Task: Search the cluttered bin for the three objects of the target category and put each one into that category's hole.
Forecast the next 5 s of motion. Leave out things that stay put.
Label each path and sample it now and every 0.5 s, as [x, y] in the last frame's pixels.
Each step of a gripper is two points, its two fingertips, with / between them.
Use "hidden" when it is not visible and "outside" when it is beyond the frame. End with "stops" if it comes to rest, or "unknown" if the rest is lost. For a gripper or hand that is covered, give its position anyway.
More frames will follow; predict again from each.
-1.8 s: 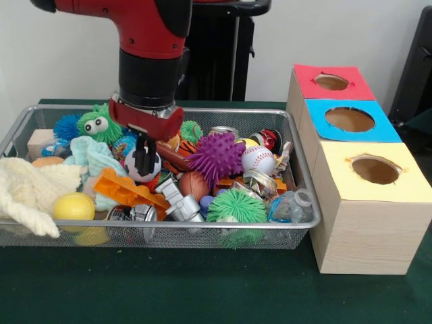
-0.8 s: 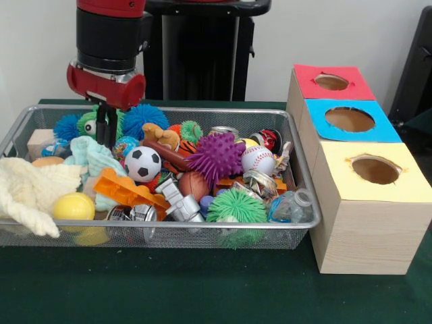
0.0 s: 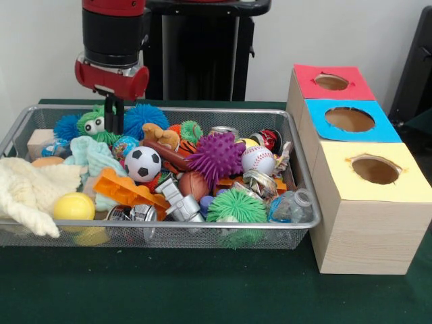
brown toy sausage: [167, 155] [167, 155] [167, 155] [167, 155] [167, 155] [167, 156] [167, 160] [165, 165] stops
gripper: [105, 136]/[105, 136] [117, 113]/[117, 113] [122, 88]/[122, 88] [126, 78]/[126, 78] [129, 79]/[129, 79] [137, 111]/[137, 111] [142, 130]/[142, 130] [139, 136]/[139, 136] [131, 135]/[131, 135] stops

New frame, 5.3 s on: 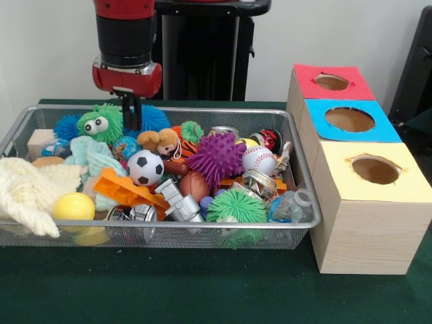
gripper: [130, 130]/[130, 130] [122, 120]/[122, 120] [127, 121]/[127, 121] [136, 117]/[136, 117] [145, 111]/[145, 111] [164, 121]/[164, 121] [168, 128]/[168, 128] [146, 129]/[146, 129] [129, 136]/[129, 136] [121, 136]/[121, 136] [120, 152]/[101, 148]

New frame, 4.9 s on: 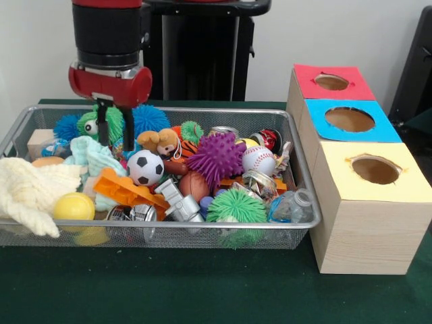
gripper: [115, 147]/[110, 146] [118, 164]/[93, 160] [117, 161]/[90, 158] [107, 134]/[80, 131] [110, 124]/[84, 121] [126, 121]/[99, 118] [138, 109]/[110, 106] [120, 90]/[93, 86] [111, 70]/[86, 66] [123, 66]/[98, 63] [153, 101]/[129, 101]

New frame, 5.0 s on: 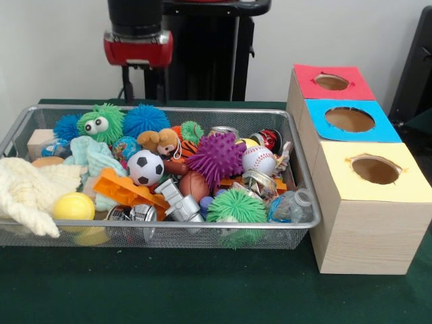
gripper: [152, 100]/[127, 99] [170, 118]/[148, 119] [173, 124]/[151, 125] [171, 126]/[150, 127] [163, 125]/[141, 126] [153, 121]/[131, 121] [151, 118]/[128, 117] [141, 123]/[118, 122] [130, 129]/[107, 127] [131, 150]/[107, 148] [137, 164]/[113, 162]

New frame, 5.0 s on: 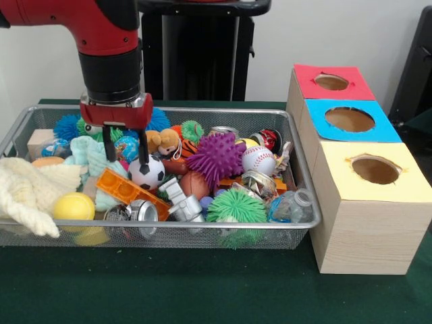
brown plush monkey: [159, 142] [159, 142] [159, 142] [159, 142] [159, 142] [159, 142] [159, 142] [159, 142] [170, 141] [165, 144] [152, 145]
gripper: [137, 163]/[113, 162] [136, 163]/[112, 162] [115, 153]/[91, 151] [103, 146]/[79, 143] [105, 146]/[81, 143] [104, 146]/[80, 143] [112, 140]/[89, 138] [129, 132]/[107, 131] [146, 156]/[123, 155] [146, 164]/[123, 163] [125, 160]/[102, 159]

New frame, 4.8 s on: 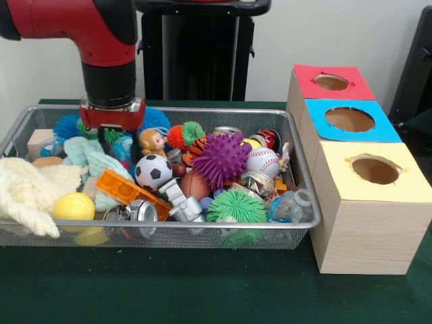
gripper: [131, 161]/[109, 160] [114, 158]/[92, 156] [114, 158]/[92, 156] [117, 159]/[102, 158] [112, 152]/[112, 152] [103, 133]/[103, 133] [110, 127]/[94, 126] [117, 129]/[93, 127] [122, 130]/[99, 128] [118, 130]/[95, 127] [108, 128]/[85, 125]

